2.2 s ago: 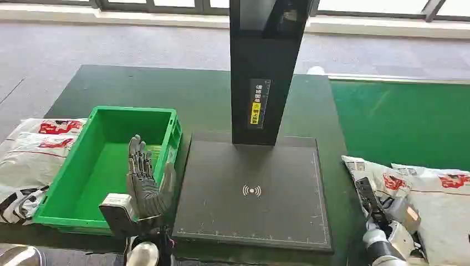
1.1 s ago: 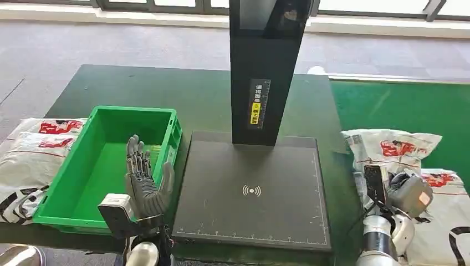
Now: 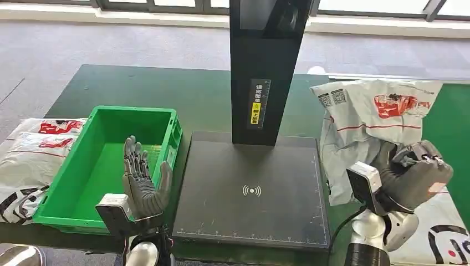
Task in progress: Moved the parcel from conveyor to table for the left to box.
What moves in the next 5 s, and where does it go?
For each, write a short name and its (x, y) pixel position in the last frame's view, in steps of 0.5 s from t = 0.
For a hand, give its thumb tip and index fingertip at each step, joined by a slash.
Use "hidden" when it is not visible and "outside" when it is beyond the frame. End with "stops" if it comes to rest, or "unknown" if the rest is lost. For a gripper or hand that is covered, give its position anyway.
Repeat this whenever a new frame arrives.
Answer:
flat white parcel with red logo: (424, 216) (416, 215) (406, 214) (399, 213) stops
white parcel with red stripe: hidden hidden hidden hidden hidden hidden hidden hidden (467, 176) (465, 183) (464, 188)

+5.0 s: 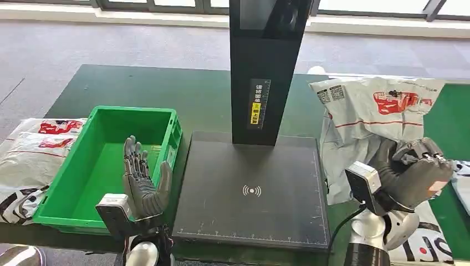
white plastic parcel with red and black print: (374, 135) (374, 136) (374, 136) (373, 136) (373, 137) (373, 137) (373, 137) (373, 137) (352, 146) (329, 157) (310, 166)
white parcel with red stripe: (464, 188) (463, 193) (460, 195) (457, 197) (453, 198) (451, 198) (449, 198) (447, 198) stops
right robot hand: (387, 141)/(402, 148) (387, 141)/(402, 148) (387, 141)/(402, 148) (387, 141)/(402, 148) (387, 141)/(402, 148) (387, 141)/(402, 148) (387, 141)/(402, 148) (387, 141)/(402, 148) (345, 147)/(358, 148) (300, 153)/(311, 149) (262, 159)/(272, 149)

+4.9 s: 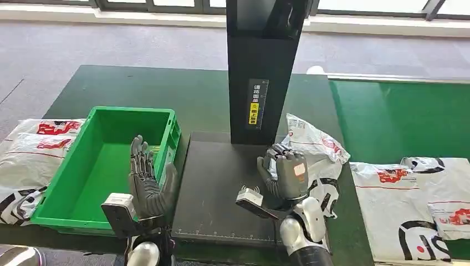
white plastic parcel with red and black print: (310, 166) (308, 165) (307, 163) (305, 162) (305, 162) (305, 163) (304, 163) (304, 165) (298, 167) (287, 170) (273, 174)
right robot hand: (261, 159)/(270, 150) (270, 158)/(284, 142) (280, 157)/(298, 134) (292, 154)/(314, 127) (310, 151)/(333, 128) (308, 161)/(328, 142) (305, 163)/(318, 148) (305, 163)/(315, 153) (299, 164)/(309, 153) (289, 166)/(300, 153) (276, 169)/(285, 155)

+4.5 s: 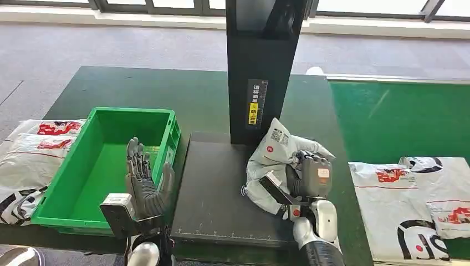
white plastic parcel with red and black print: (287, 170) (273, 174) (260, 178) (253, 180) (250, 181) (250, 180) (246, 183) stops
left robot hand: (167, 164)/(135, 138) (169, 164)/(137, 138) (170, 164)/(138, 138) (170, 165)/(139, 138) (170, 165)/(140, 138) (170, 165)/(140, 138) (170, 165)/(140, 138) (170, 165)/(140, 138) (185, 165)/(157, 136) (215, 167)/(195, 133) (224, 173)/(209, 140)
right robot hand: (289, 166)/(300, 153) (276, 169)/(285, 155) (263, 173)/(270, 157) (256, 174)/(264, 153) (251, 170)/(266, 137) (252, 166)/(267, 137) (252, 164)/(267, 136) (252, 164)/(267, 136) (269, 157)/(291, 130) (304, 143)/(340, 119) (309, 142)/(347, 119)

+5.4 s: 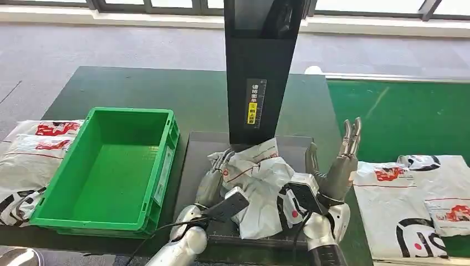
white plastic parcel with red and black print: (258, 189) (269, 203) (280, 217) (283, 212) (257, 174) (190, 148) (138, 138) (107, 152) (98, 155) (95, 156) (111, 158)
left robot hand: (236, 184)/(232, 150) (247, 190)/(245, 166) (258, 197)/(257, 181) (256, 195)/(254, 181) (224, 169)/(220, 151) (160, 158)/(146, 144) (106, 155)/(87, 145) (70, 167)/(50, 160) (64, 167)/(41, 161) (66, 165)/(39, 159) (83, 162)/(39, 142)
right robot hand: (312, 143)/(347, 120) (313, 144)/(348, 121) (314, 145)/(348, 121) (315, 146)/(350, 123) (319, 148)/(355, 126) (320, 147)/(356, 124) (320, 147)/(356, 125) (320, 149)/(356, 127) (319, 151)/(354, 129) stops

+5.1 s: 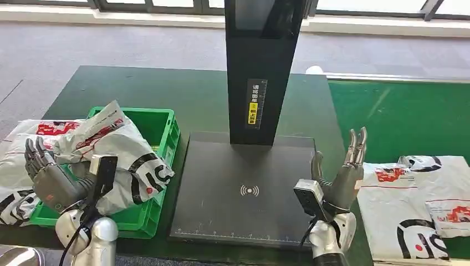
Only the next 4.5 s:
white plastic parcel with red and black print: (115, 158) (117, 160) (120, 162) (125, 164) stops
left robot hand: (87, 162)/(40, 137) (90, 161)/(45, 137) (97, 162)/(55, 139) (111, 164)/(73, 143) (114, 165)/(72, 145) (114, 163)/(70, 144) (110, 156)/(68, 140) (112, 154)/(72, 133) (119, 157)/(80, 127) (119, 156)/(80, 127)
right robot hand: (319, 152)/(352, 130) (320, 153)/(355, 131) (324, 155)/(357, 133) (328, 157)/(362, 136) (332, 158)/(367, 137) (339, 160)/(372, 139) (350, 165)/(380, 142) (365, 173)/(392, 149) (388, 195)/(419, 175) (391, 207)/(418, 195)

